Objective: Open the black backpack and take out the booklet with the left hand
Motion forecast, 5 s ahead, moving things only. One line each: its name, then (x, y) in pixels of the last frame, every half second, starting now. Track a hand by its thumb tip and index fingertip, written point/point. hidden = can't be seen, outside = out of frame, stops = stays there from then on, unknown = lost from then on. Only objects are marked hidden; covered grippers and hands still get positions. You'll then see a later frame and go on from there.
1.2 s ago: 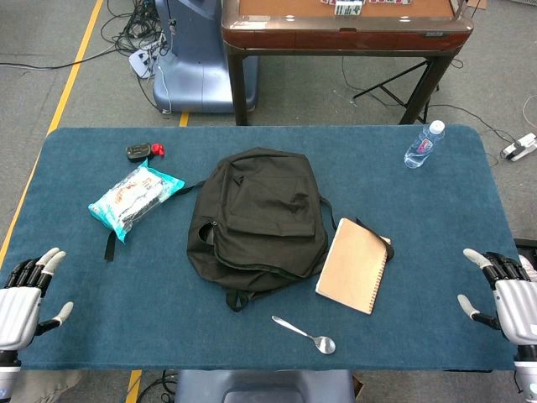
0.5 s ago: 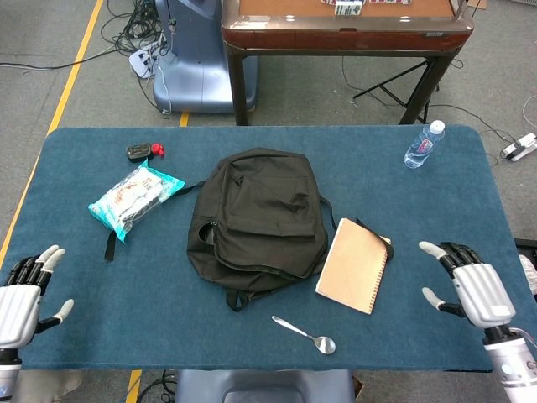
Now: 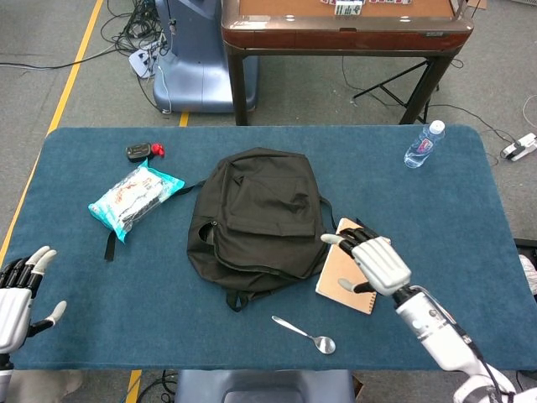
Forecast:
left robot hand: (65, 303)/(55, 252) (64, 304)/(55, 252) (62, 303)/(54, 252) (68, 298)/(62, 248) (102, 282)/(103, 239) (169, 262)/(181, 230) (218, 256)/(231, 231) (239, 254)/(253, 228) (247, 255)/(262, 223) (249, 252)/(264, 224) (248, 247)/(262, 225)
right robot hand: (341, 281)/(322, 238) (286, 283)/(266, 241) (264, 271)/(247, 239) (269, 245)/(259, 228) (281, 217)/(276, 207) (298, 186)/(294, 177) (299, 180)/(295, 171) (299, 179)/(295, 170) (300, 180)/(295, 172) stops

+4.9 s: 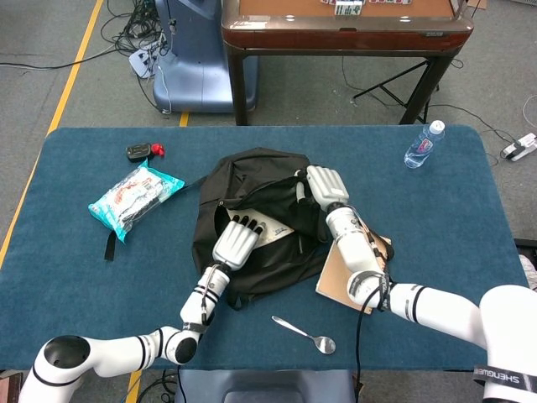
white booklet with yellow edge: (257, 220) (253, 218) (253, 216) (253, 214) (251, 213) (242, 219) (221, 220) (181, 203) (155, 178) (184, 186) (210, 206)
left robot hand: (249, 249)/(264, 225) (243, 243)/(254, 225) (241, 239)/(252, 222) (238, 234)/(247, 215) (235, 228)/(241, 211) (221, 227)/(225, 216) (193, 222)/(195, 214) (152, 210)/(153, 199) (129, 196)/(130, 182) (164, 199)/(165, 189) (201, 228)/(200, 205)
right robot hand: (300, 183)/(296, 175) (300, 185)/(297, 175) (302, 185)/(298, 176) (303, 184)/(299, 176) (306, 182)/(303, 173) (309, 183)/(306, 174) (305, 194)/(301, 185) (294, 225)/(284, 202) (296, 256)/(279, 206) (324, 245)/(310, 192) (353, 236)/(343, 183)

